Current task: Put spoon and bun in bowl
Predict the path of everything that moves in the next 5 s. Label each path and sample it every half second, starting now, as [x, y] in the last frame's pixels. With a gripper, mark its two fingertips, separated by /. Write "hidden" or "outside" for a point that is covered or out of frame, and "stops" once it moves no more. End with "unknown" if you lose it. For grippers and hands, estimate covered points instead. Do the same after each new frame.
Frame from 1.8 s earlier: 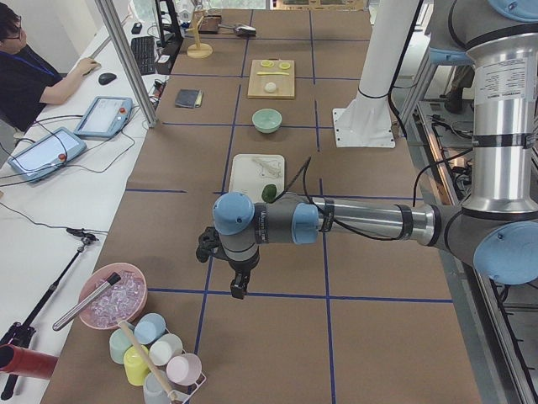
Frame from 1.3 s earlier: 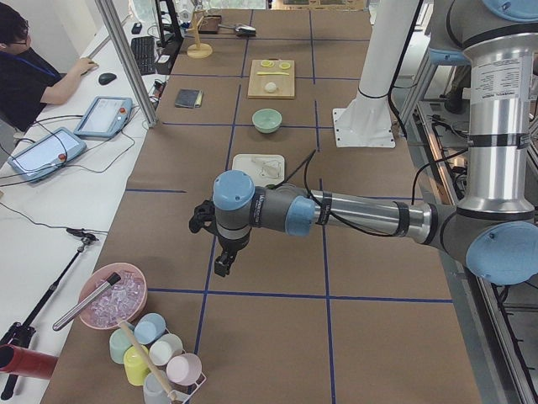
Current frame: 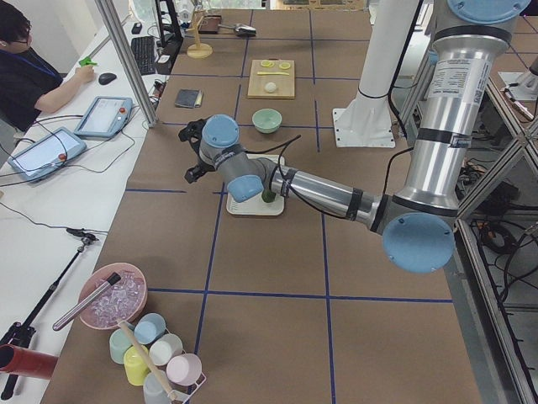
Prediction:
white spoon: hidden hidden hidden [266, 165] [266, 165] [266, 165] [266, 165] [266, 163] [266, 161] [256, 143] [258, 127]
robot's left gripper: [195, 179]/[216, 165] [213, 161]/[231, 147] [234, 160]/[247, 147] [250, 163]/[259, 151] [254, 166]/[262, 157] [257, 166]/[262, 159] [257, 166]/[262, 161] [258, 166]/[261, 162] [257, 162]/[259, 160] [245, 146]/[247, 144] [251, 125]/[252, 123]

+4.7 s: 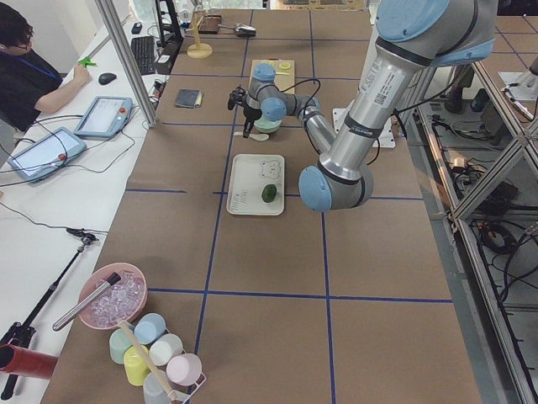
white spoon: [253, 136] [260, 122] stops
robot's left gripper: [245, 138]/[246, 136] [256, 122]/[256, 120] [261, 123]/[261, 121] [262, 126]/[263, 115] [245, 127]/[253, 114] [202, 169]/[219, 156] [190, 244]/[207, 222] [217, 291]/[228, 262] [221, 290]/[232, 260] stops
robot's right gripper: [266, 11]/[264, 3] [266, 11]/[264, 3] [266, 11]/[264, 3] [266, 10]/[264, 3] [264, 7]/outside [264, 5]/outside [262, 22]/[259, 17] [263, 48]/[261, 40] [266, 71]/[263, 62] [269, 87]/[266, 77] [271, 92]/[268, 83]

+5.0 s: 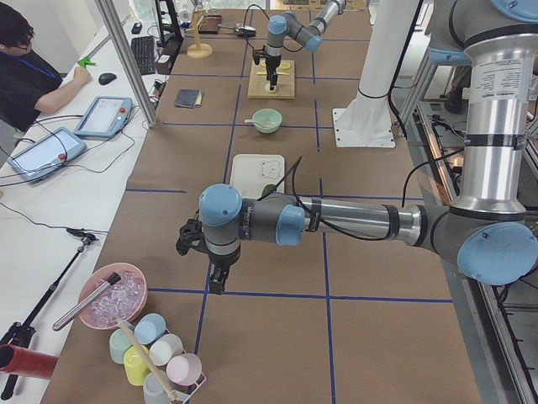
white round bun: [271, 87] [270, 87] [269, 87] [267, 99] [264, 115] [265, 117] stops
robot's left gripper: [221, 288]/[231, 259] [221, 288]/[232, 259] [221, 286]/[232, 257] [220, 285]/[231, 256] [220, 285]/[231, 255] [220, 284]/[231, 255] [220, 286]/[231, 256] [224, 289]/[234, 260] [227, 292]/[237, 262] stops
robot's right gripper: [271, 92]/[268, 83] [271, 92]/[269, 87] [268, 93]/[268, 91] [263, 102]/[263, 101] [262, 116]/[262, 115] [262, 119]/[263, 110] [246, 95]/[246, 86] [238, 59]/[234, 51] [245, 24]/[240, 16] [263, 10]/[260, 3] [267, 9]/[265, 1]

